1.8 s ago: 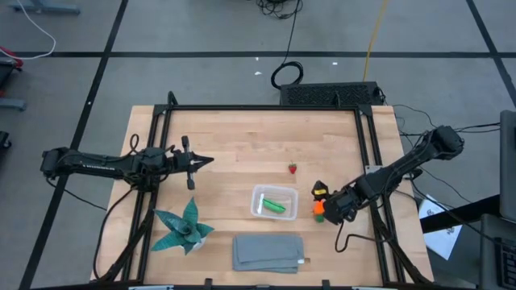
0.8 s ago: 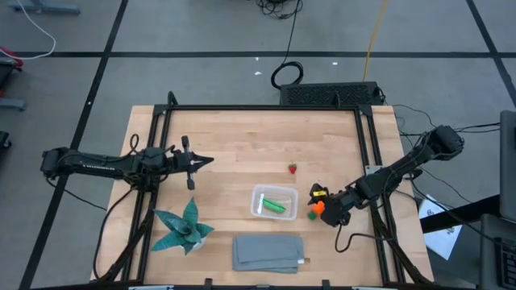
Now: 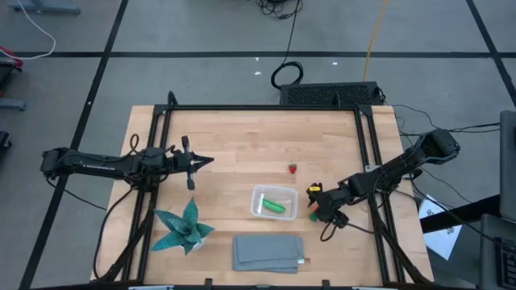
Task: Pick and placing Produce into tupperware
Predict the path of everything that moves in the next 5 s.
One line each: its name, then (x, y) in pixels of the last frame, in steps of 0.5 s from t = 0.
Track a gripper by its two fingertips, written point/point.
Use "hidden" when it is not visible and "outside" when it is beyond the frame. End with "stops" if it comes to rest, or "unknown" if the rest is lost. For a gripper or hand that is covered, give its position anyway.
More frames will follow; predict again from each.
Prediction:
orange toy carrot: (316, 210) (316, 210) (315, 210) (312, 207) (303, 200) (293, 194) (291, 188) (287, 188) (281, 193) (277, 198) (277, 200)
robot's right gripper: (320, 220)/(309, 207) (319, 219)/(311, 209) (318, 217)/(312, 210) (315, 216)/(309, 208) (306, 212)/(301, 203) (291, 201)/(290, 192) (288, 196)/(288, 187) (283, 194)/(283, 186) (277, 199)/(277, 191) (273, 204)/(273, 196) (273, 205)/(273, 197)

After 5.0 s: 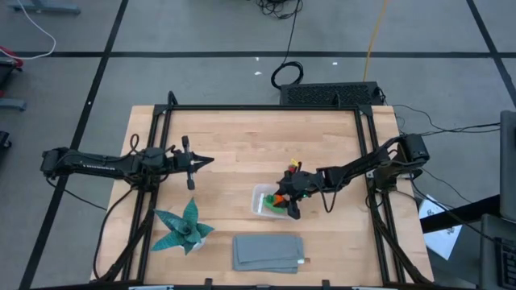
robot's right gripper: (273, 205)/(273, 197) (275, 209)/(273, 200) (275, 209)/(274, 201) (274, 207)/(273, 198) (275, 208)/(274, 198) (275, 208)/(274, 198) (275, 208)/(274, 198) (273, 202)/(272, 190) (274, 198)/(273, 196) (277, 182)/(277, 182) (303, 161)/(303, 161)

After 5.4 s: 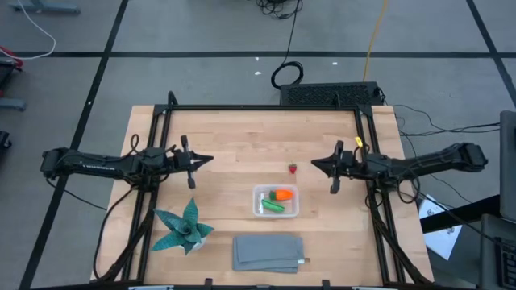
robot's left gripper: (214, 158)/(214, 158) (208, 164)/(208, 164) stops
robot's right gripper: (312, 161)/(312, 161) (317, 161)/(317, 161) (317, 163)/(317, 163) (315, 161)/(315, 161) (310, 162)/(310, 162) (300, 160)/(300, 157) (297, 157)/(298, 154) (296, 162)/(300, 155) (294, 160)/(302, 154) (290, 167)/(301, 159) (288, 172)/(299, 164)

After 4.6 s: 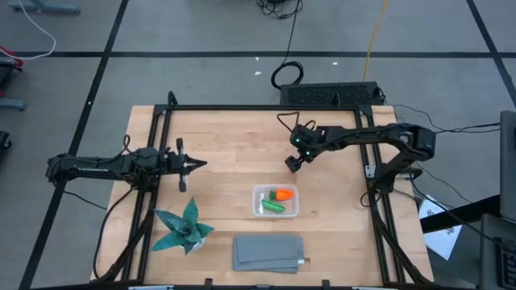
red toy strawberry: (293, 168) hidden hidden hidden hidden hidden (304, 180) (314, 197) stops
robot's right gripper: (288, 167)/(299, 159) (288, 173)/(298, 165) (286, 170)/(296, 162) (289, 170)/(296, 164) (290, 169)/(294, 165) (290, 168)/(293, 165) (291, 165)/(293, 163) (301, 170)/(302, 170) (313, 181)/(314, 172) (317, 195)/(320, 181) (316, 203)/(318, 188)

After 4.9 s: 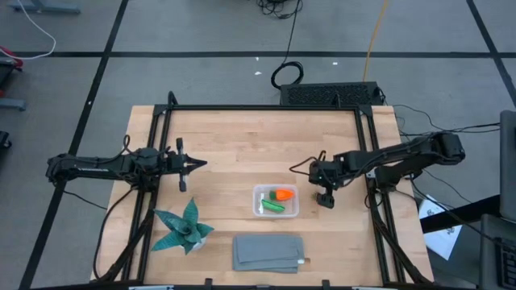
red toy strawberry: (317, 197) (317, 197) (317, 197) (317, 196) (317, 195) (314, 193) (310, 190) (305, 185) (298, 181) (281, 186) (270, 186)
robot's right gripper: (317, 201)/(320, 186) (318, 204)/(320, 188) (317, 204)/(319, 188) (317, 200)/(318, 190) (315, 200)/(315, 193) (313, 197)/(314, 191) (311, 195)/(311, 188) (306, 189)/(307, 182) (300, 185)/(301, 179) (282, 191)/(282, 184) (271, 191)/(271, 184)

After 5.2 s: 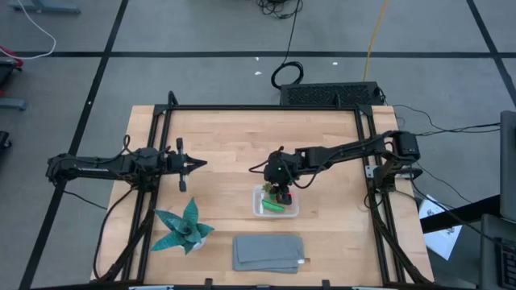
robot's left gripper: (207, 163)/(207, 163) (207, 163)/(207, 163) (207, 163)/(207, 163) (207, 163)/(207, 163) (207, 163)/(207, 163) (207, 163)/(207, 163) (207, 163)/(207, 163) (207, 163)/(207, 163) (206, 158)/(206, 158) (205, 153)/(205, 153) (204, 152)/(204, 152)
robot's right gripper: (269, 192)/(269, 186) (267, 198)/(265, 192) (264, 201)/(263, 195) (265, 200)/(263, 194) (267, 198)/(265, 191) (268, 199)/(266, 192) (268, 199)/(266, 192) (267, 195)/(265, 186) (271, 178)/(271, 175) (284, 160)/(284, 160) (307, 154)/(307, 154)

